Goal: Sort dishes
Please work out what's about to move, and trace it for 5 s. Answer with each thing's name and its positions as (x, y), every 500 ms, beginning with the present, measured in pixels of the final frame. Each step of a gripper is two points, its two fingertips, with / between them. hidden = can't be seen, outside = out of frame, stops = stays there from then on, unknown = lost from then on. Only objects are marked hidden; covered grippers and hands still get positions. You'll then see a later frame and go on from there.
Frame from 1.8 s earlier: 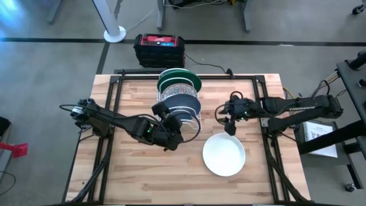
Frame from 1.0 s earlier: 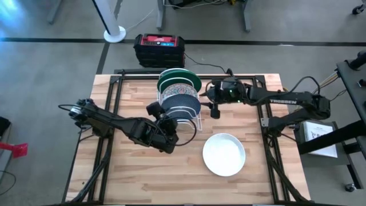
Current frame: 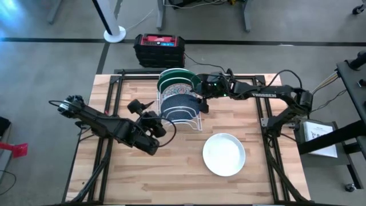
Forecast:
robot's left gripper: (154, 101)/(163, 111) (150, 100)/(159, 109) (149, 100)/(158, 109) (149, 100)/(158, 108) (149, 100)/(158, 108) (157, 107)/(165, 115) (165, 117)/(167, 119) (166, 118)/(166, 118) (167, 121)/(167, 121) stops

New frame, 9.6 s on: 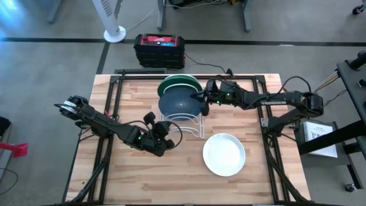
blue plate: (180, 104) (186, 98) (194, 97) (202, 98) (209, 99) (222, 101) (228, 105) (229, 107) (229, 108) (227, 109) (224, 110)
robot's left gripper: (171, 123)/(171, 123) (170, 121)/(170, 121) (169, 118)/(169, 118) (168, 115)/(168, 115) (166, 113)/(166, 113) (163, 109)/(163, 109) (159, 104)/(159, 104) (157, 103)/(157, 103) (153, 99)/(153, 99) stops
robot's right gripper: (191, 95)/(191, 95) (199, 90)/(199, 90) (208, 88)/(208, 88) (215, 88)/(215, 88) (221, 88)/(221, 88) (234, 92)/(234, 92) (240, 95)/(240, 95) (238, 99)/(238, 99) (238, 101)/(238, 101) (237, 102)/(237, 102) (234, 104)/(235, 104)

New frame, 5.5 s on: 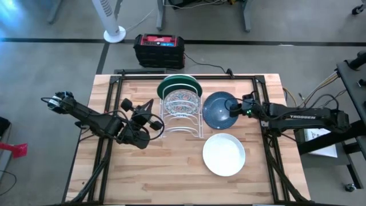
robot's right gripper: (234, 107)/(234, 106) (233, 107)/(233, 107) (234, 109)/(234, 108) (233, 108)/(233, 108) (233, 108)/(233, 108) (233, 109)/(234, 108) (233, 109)/(234, 109) (233, 110)/(236, 110) (234, 111)/(237, 111) (234, 112)/(238, 112) (234, 114)/(239, 114)

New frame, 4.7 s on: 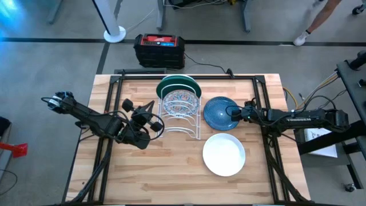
robot's right gripper: (234, 113)/(238, 112) (234, 116)/(240, 115) (242, 113)/(249, 112) (235, 102)/(241, 99) (212, 104)/(214, 97) (200, 104)/(201, 97) (196, 103)/(198, 97) (192, 103)/(194, 97) (191, 104)/(193, 100) (192, 101)/(192, 101) (193, 97)/(193, 97)

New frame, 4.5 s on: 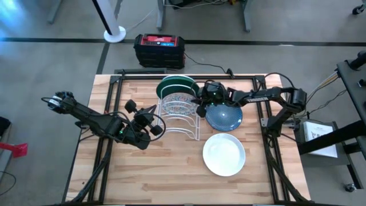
floral patterned plate: (180, 105) (185, 99) (190, 93) (199, 98) (211, 109) (221, 130) (226, 142) (226, 147) stops
robot's right gripper: (192, 101)/(192, 101) (193, 97)/(193, 97) (200, 90)/(201, 90) (217, 93)/(217, 93) (227, 103)/(227, 103) (235, 124)/(235, 124) (238, 134)/(238, 134) (238, 140)/(238, 139) stops

